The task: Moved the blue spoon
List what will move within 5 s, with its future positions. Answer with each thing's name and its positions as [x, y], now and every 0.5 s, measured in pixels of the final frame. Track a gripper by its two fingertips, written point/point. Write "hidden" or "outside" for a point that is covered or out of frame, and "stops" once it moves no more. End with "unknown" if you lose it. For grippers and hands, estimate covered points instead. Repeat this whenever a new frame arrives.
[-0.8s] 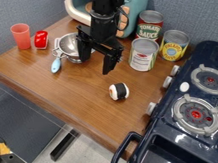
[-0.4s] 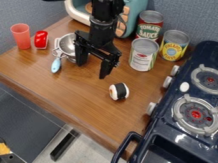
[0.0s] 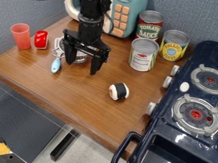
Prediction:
blue-handled spoon: [57, 56] [57, 56] [57, 56] [57, 56] [57, 56] [57, 56] [57, 56] [58, 56] [57, 52] [55, 40] [54, 41]
steel colander: [77, 47] [77, 47] [77, 47] [77, 47] [77, 47] [77, 47] [77, 47] [79, 46] [83, 46] [85, 46] [85, 46]
black robot gripper: [70, 64]/[93, 75] [61, 65]/[85, 74] [53, 69]/[77, 76] [39, 63]/[64, 68] [35, 62]/[59, 67] [42, 66]/[62, 70] [49, 70]/[65, 74] [51, 71]/[61, 73] [47, 68]/[58, 70] [42, 57]/[54, 59] [43, 59]/[55, 61]

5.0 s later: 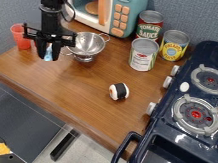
blue-handled spoon: [54, 41] [46, 41] [63, 48] [77, 54] [91, 51] [100, 49] [94, 47] [81, 45] [63, 43] [66, 48] [68, 56]
steel colander: [85, 46] [85, 46] [88, 47] [92, 47] [115, 52] [127, 59] stops
white and green can: [143, 54] [143, 54] [143, 54] [143, 54] [151, 55] [154, 55] stops
black robot gripper: [43, 59]/[55, 61] [34, 60]/[46, 60] [50, 63]/[61, 66] [63, 67]/[74, 71] [75, 64]/[85, 68] [82, 62]/[92, 67] [77, 61]/[87, 65] [65, 58]/[76, 62] [50, 58]/[61, 60] [52, 58]/[66, 62] [54, 58]/[73, 64]

